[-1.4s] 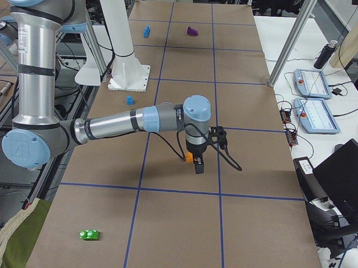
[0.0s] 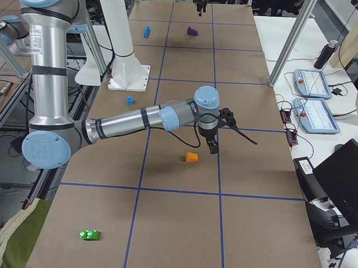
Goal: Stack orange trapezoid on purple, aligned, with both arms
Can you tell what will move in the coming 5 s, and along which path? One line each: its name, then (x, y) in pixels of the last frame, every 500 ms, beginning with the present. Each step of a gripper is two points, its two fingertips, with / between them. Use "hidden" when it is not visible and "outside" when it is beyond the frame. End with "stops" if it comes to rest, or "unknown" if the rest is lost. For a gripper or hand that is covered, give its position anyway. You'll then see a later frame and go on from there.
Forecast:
purple trapezoid block: (192, 32) (192, 32) (192, 32) (193, 32) (193, 32) (195, 35) (195, 46) (195, 60) (194, 75) (194, 79) (195, 79)
robot's left gripper: (204, 16)/(200, 19) (198, 25)/(195, 30) (195, 30)/(192, 34) (193, 33)/(191, 36) (192, 34)/(191, 36) (196, 37)/(195, 39) (190, 59)/(190, 62) (187, 78)/(187, 80) (190, 82)/(190, 85) (195, 79)/(195, 82) (194, 79)/(194, 82)

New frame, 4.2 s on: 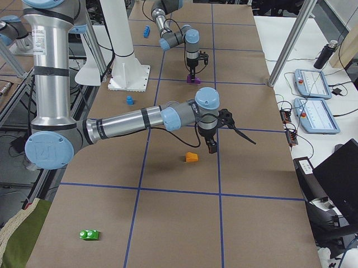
robot's left gripper: (192, 81)/(192, 84) (195, 79)/(195, 82) (194, 79)/(194, 82) (193, 79)/(193, 82) (193, 79)/(193, 82) (193, 79)/(193, 82) (193, 77)/(193, 84) (192, 57)/(189, 65) (198, 28)/(193, 34) (203, 17)/(197, 23) (203, 16)/(197, 22)
robot's right gripper: (204, 136)/(211, 152) (204, 136)/(211, 151) (204, 135)/(212, 151) (204, 135)/(212, 151) (204, 135)/(212, 151) (204, 135)/(212, 151) (204, 136)/(212, 151) (203, 136)/(210, 151) (197, 134)/(202, 149) (192, 144)/(195, 158) (191, 150)/(193, 164)

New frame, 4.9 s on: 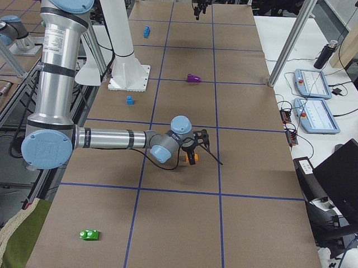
orange trapezoid block: (191, 157) (191, 157) (191, 157) (198, 141) (206, 121) (210, 101) (205, 82) (201, 70) (198, 71) (194, 72) (193, 73)
robot's right gripper: (191, 149)/(194, 163) (191, 153)/(192, 164) (190, 154)/(192, 163) (191, 152)/(192, 157) (205, 131)/(206, 136) (209, 96)/(210, 100) (203, 73)/(203, 77) (198, 68)/(198, 71) (194, 70)/(195, 73) (192, 72)/(192, 75) (191, 72)/(191, 75)

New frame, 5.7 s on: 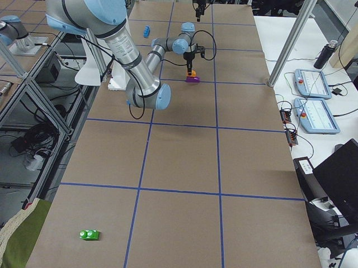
robot's right gripper: (190, 73)/(190, 76) (190, 74)/(190, 77) (190, 74)/(190, 77) (189, 74)/(190, 77) (189, 74)/(189, 77) (189, 72)/(189, 77) (190, 67)/(190, 75) (191, 67)/(191, 75) (191, 69)/(192, 77) (193, 67)/(193, 75) (199, 61)/(200, 71)

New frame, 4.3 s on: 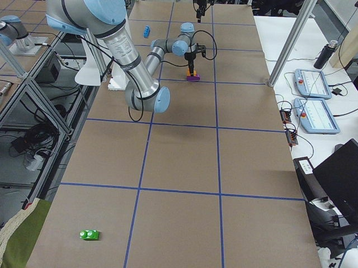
robot's left gripper: (203, 19)/(199, 25) (203, 19)/(199, 25) (201, 18)/(197, 24) (201, 10)/(199, 17) (199, 0)/(196, 6) outside/(195, 0) outside stops
robot's right gripper: (192, 68)/(192, 76) (196, 62)/(196, 71) (207, 68)/(208, 78) (218, 91)/(222, 102) (219, 124)/(226, 138) (198, 159)/(204, 177) (190, 172)/(194, 191) (192, 164)/(194, 183) (190, 165)/(192, 184) stops

